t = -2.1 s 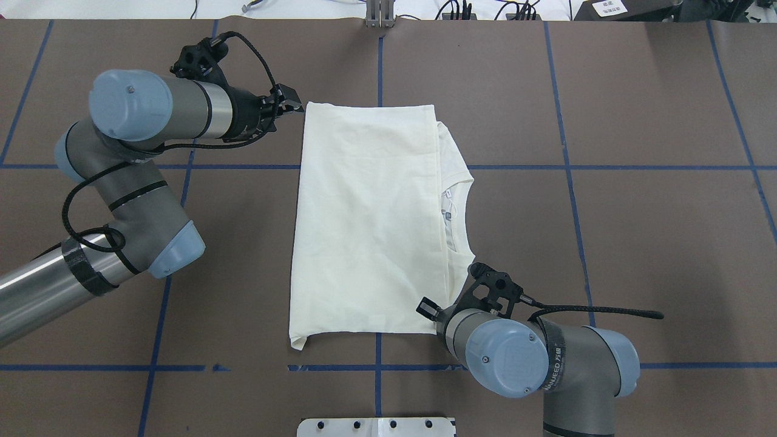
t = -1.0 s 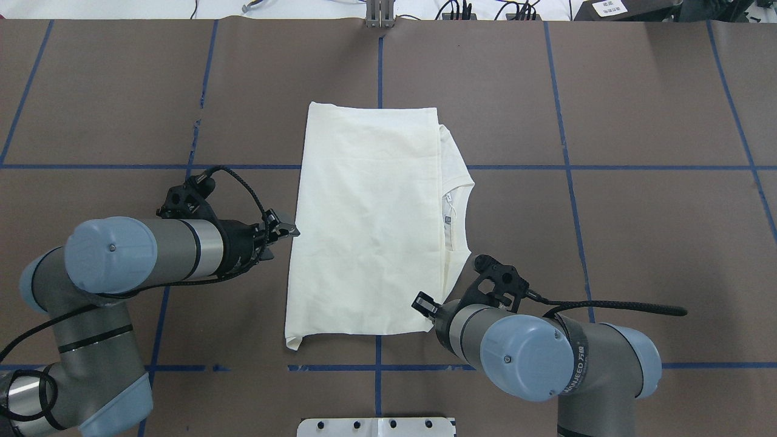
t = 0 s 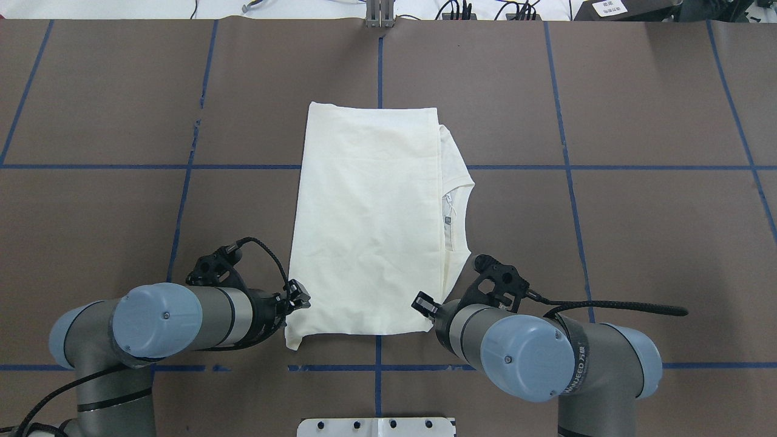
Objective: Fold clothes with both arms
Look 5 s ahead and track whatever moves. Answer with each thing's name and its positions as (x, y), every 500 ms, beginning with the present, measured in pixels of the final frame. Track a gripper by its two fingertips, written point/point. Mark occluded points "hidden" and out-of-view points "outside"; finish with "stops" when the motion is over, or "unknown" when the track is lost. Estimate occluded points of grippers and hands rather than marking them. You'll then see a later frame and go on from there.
cream white T-shirt: (376, 221) (376, 221) (376, 221) (377, 222) (381, 244) (383, 254) (386, 231) (390, 214) (390, 211) stops
robot's left gripper: (287, 320)/(309, 302) (284, 335)/(307, 317) (286, 339)/(305, 323) (298, 332)/(300, 331) (303, 348)/(305, 346) (301, 338)/(303, 336) (310, 232)/(311, 231) (307, 177)/(309, 176) (315, 164)/(317, 163) (298, 156)/(310, 149) (280, 172)/(280, 172)
robot's right gripper: (431, 313)/(433, 314) (430, 313)/(432, 314) (430, 312)/(431, 313) (429, 312)/(431, 313) (445, 317)/(446, 318) (462, 300)/(464, 301) (454, 216)/(455, 217) (444, 192)/(446, 193) (442, 184)/(444, 185) (445, 181)/(446, 182) (448, 175)/(450, 177)

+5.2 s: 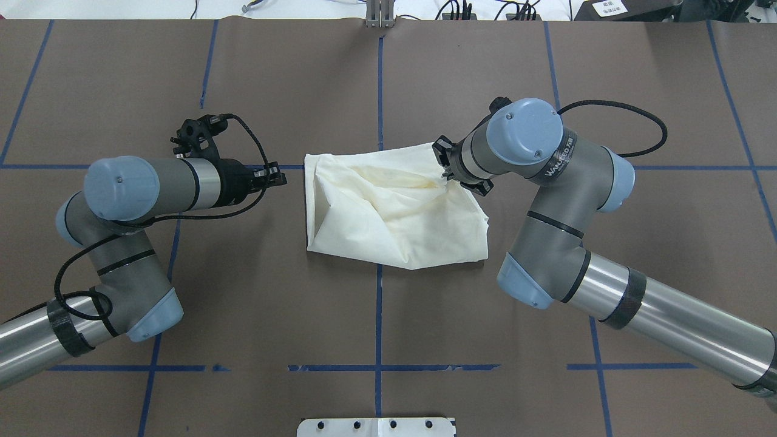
robot's left gripper: (286, 178)/(287, 178) (313, 202)/(313, 202) (333, 226)/(333, 226) (348, 275)/(348, 275) (347, 297)/(348, 297) (328, 310)/(328, 310) (330, 309)/(330, 309) (330, 307)/(330, 307) (329, 306)/(329, 306) (327, 304)/(328, 304) (325, 298)/(325, 298)
robot's right gripper: (447, 174)/(449, 175) (445, 170)/(447, 171) (444, 165)/(445, 166) (444, 165)/(445, 166) (446, 158)/(448, 160) (431, 131)/(450, 151) (437, 185)/(446, 193) (434, 206)/(434, 206) (425, 168)/(425, 168) (415, 132)/(415, 132) (436, 182)/(436, 182)

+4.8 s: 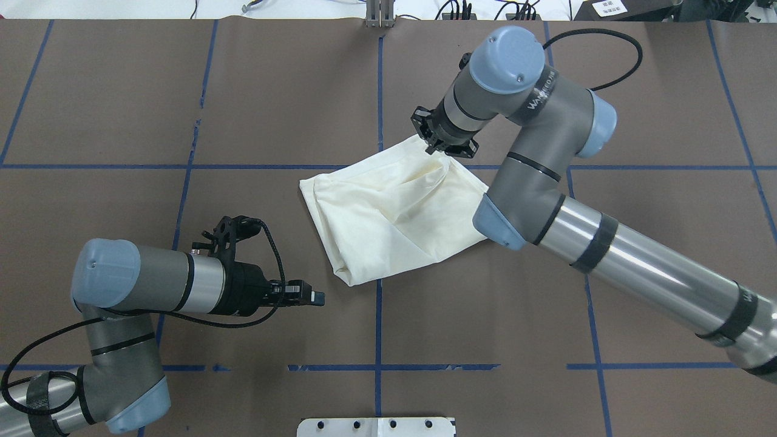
robot's left gripper: (326, 300)/(326, 300) (325, 294)/(325, 294) (325, 294)/(325, 294) (325, 294)/(325, 294) (323, 294)/(323, 294) (321, 281)/(321, 281) (308, 224)/(308, 224) (329, 210)/(329, 209) (359, 245)/(359, 245) (355, 263)/(355, 263) (335, 265)/(336, 265)
robot's right gripper: (429, 153)/(429, 153) (439, 205)/(439, 205) (440, 200)/(440, 200) (435, 183)/(435, 183) (423, 158)/(423, 158) (435, 115)/(435, 115) (464, 82)/(464, 82) (501, 89)/(501, 89) (517, 98)/(517, 98) (516, 99)/(516, 99) (514, 104)/(514, 104)

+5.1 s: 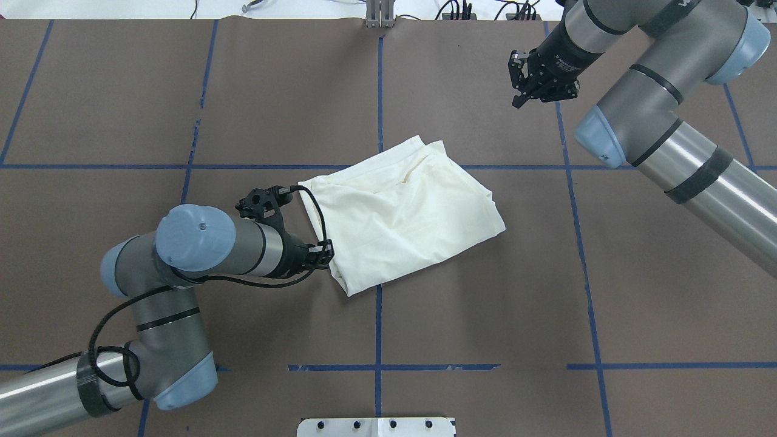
robot's left gripper: (329, 264)/(329, 264) (261, 228)/(261, 228) (102, 176)/(103, 176) outside outside outside outside outside outside outside outside
robot's right gripper: (516, 104)/(516, 104) (577, 119)/(577, 119) (706, 138)/(706, 138) outside outside outside outside outside stops

